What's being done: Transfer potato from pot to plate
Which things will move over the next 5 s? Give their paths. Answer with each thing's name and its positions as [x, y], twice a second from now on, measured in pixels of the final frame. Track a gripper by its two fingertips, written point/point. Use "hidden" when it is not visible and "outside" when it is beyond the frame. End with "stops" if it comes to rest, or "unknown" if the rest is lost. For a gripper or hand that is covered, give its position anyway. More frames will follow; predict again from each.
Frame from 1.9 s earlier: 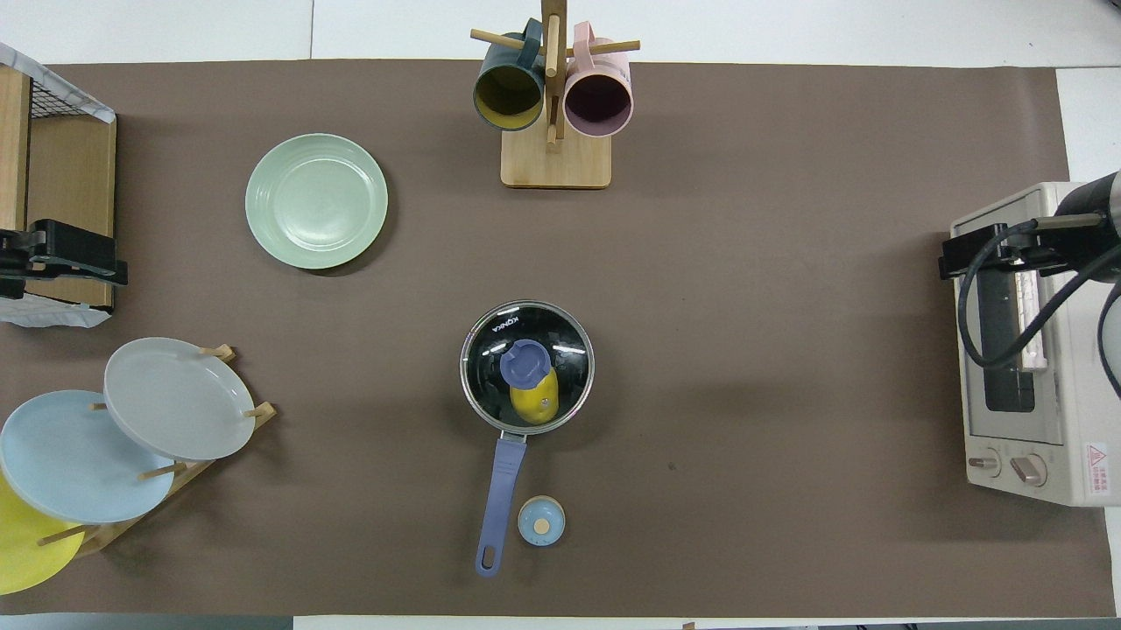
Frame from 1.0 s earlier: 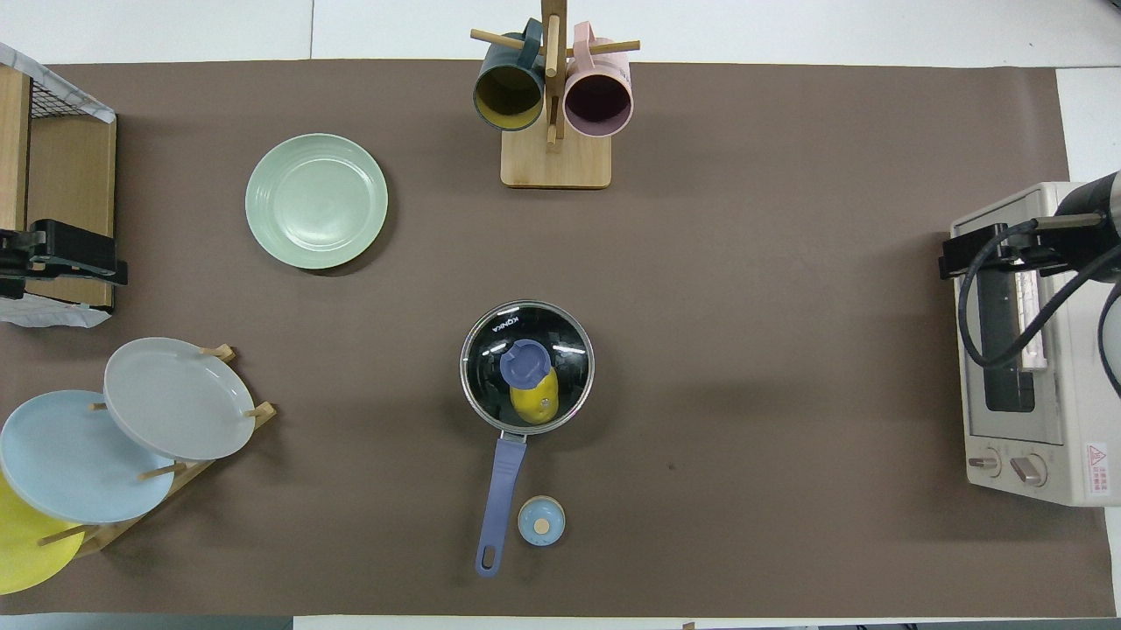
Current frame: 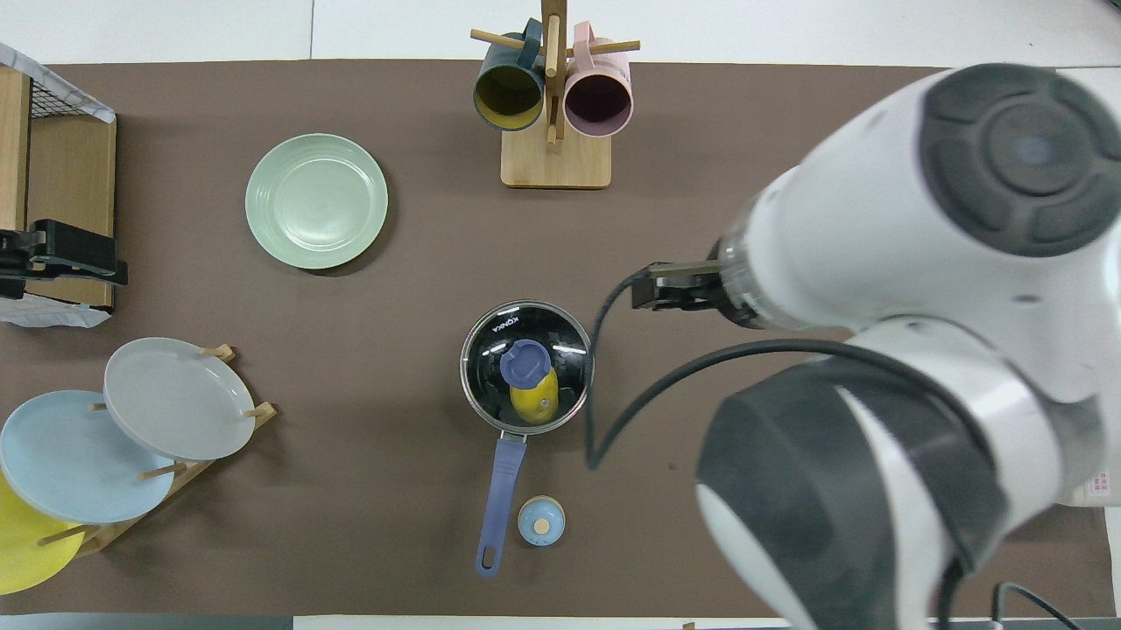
glass lid with blue knob: [527, 366] [527, 366] [527, 366] [527, 366] [527, 366] [527, 366] [527, 366] [549, 350] [699, 281] [830, 260] [847, 285]
robot's left gripper: [115, 272]/[18, 285] [115, 272]/[18, 285] [115, 272]/[18, 285] [115, 271]/[18, 285] [115, 271]/[18, 285] [115, 271]/[18, 285] [115, 271]/[18, 285] [115, 266]/[18, 280] [155, 264]/[58, 273] [305, 274]/[210, 278] [449, 312]/[366, 317]
robot's right gripper: [760, 295]/[662, 298] [576, 341]/[492, 339] [570, 376]/[495, 380] [574, 380]/[503, 388] [569, 375]/[499, 384] [563, 369]/[499, 378] [554, 369]/[507, 376] [567, 360]/[518, 369] [729, 270]/[679, 285] [902, 242]/[852, 252] [889, 287]/[844, 295]

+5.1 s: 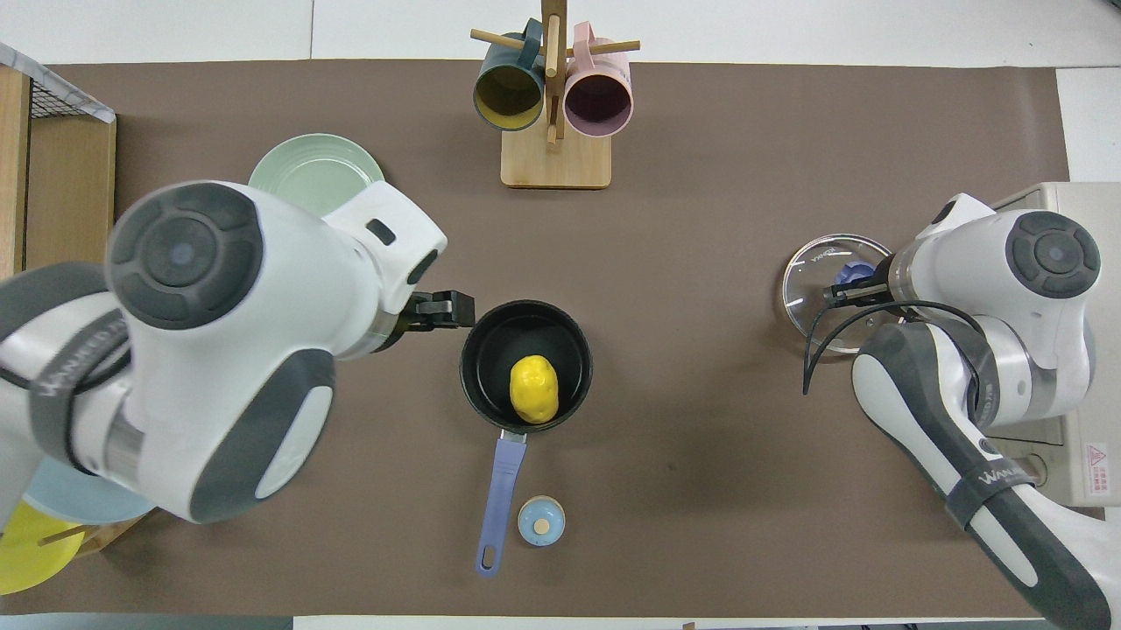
yellow potato: [534, 389] [534, 389] [534, 389] [534, 389] [534, 387] [532, 379] [520, 361] [429, 282] [340, 221] [303, 197] [309, 205]
robot's left gripper: [488, 326]/[410, 330] [550, 346]/[481, 349] [563, 372]/[497, 372] [561, 375]/[497, 375] [558, 377]/[501, 376] [550, 374]/[509, 374] [548, 347]/[502, 349] [443, 249]/[391, 256] [318, 182]/[272, 183] [326, 184]/[285, 182] [328, 196]/[288, 190]
robot's right gripper: [894, 295]/[849, 302] [893, 305]/[848, 312] [933, 279]/[861, 288] [1053, 272]/[956, 280] outside/[1015, 309] outside/[1031, 297] outside/[1039, 291] outside/[1032, 284] stops

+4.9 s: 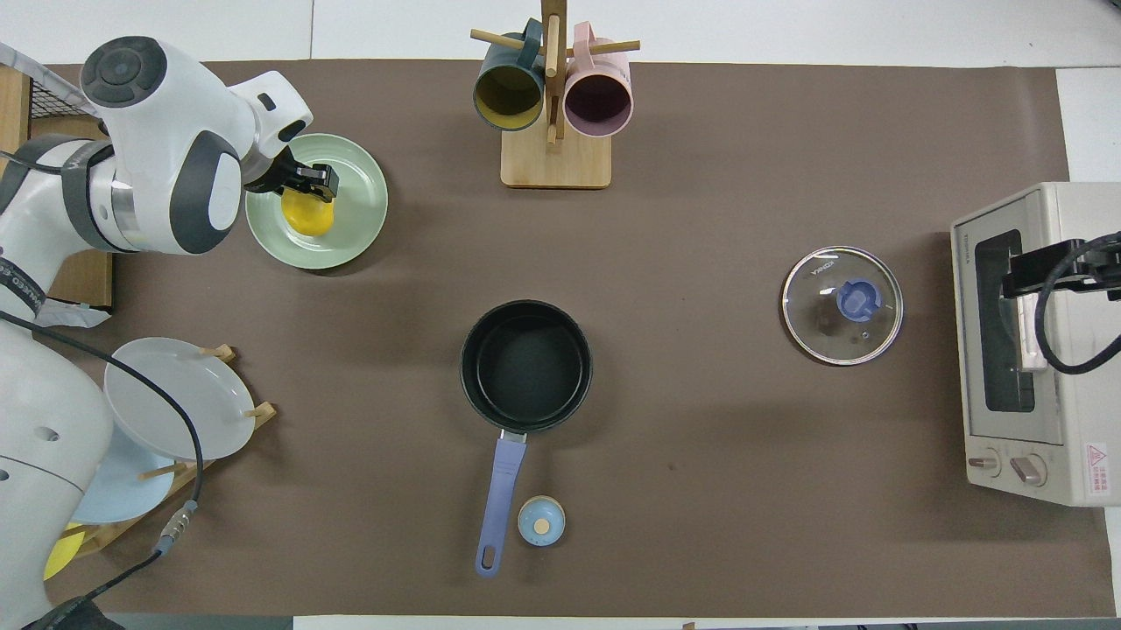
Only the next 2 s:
robot's left gripper: [328, 195]/[288, 190] [322, 180]/[260, 172] [260, 166]/[184, 157] [146, 225]/[47, 216] [156, 283]/[58, 284]
robot's right gripper: outside/[1024, 284] outside/[1023, 284] outside/[1019, 284] [1119, 286]/[1017, 286] [1093, 294]/[990, 297]

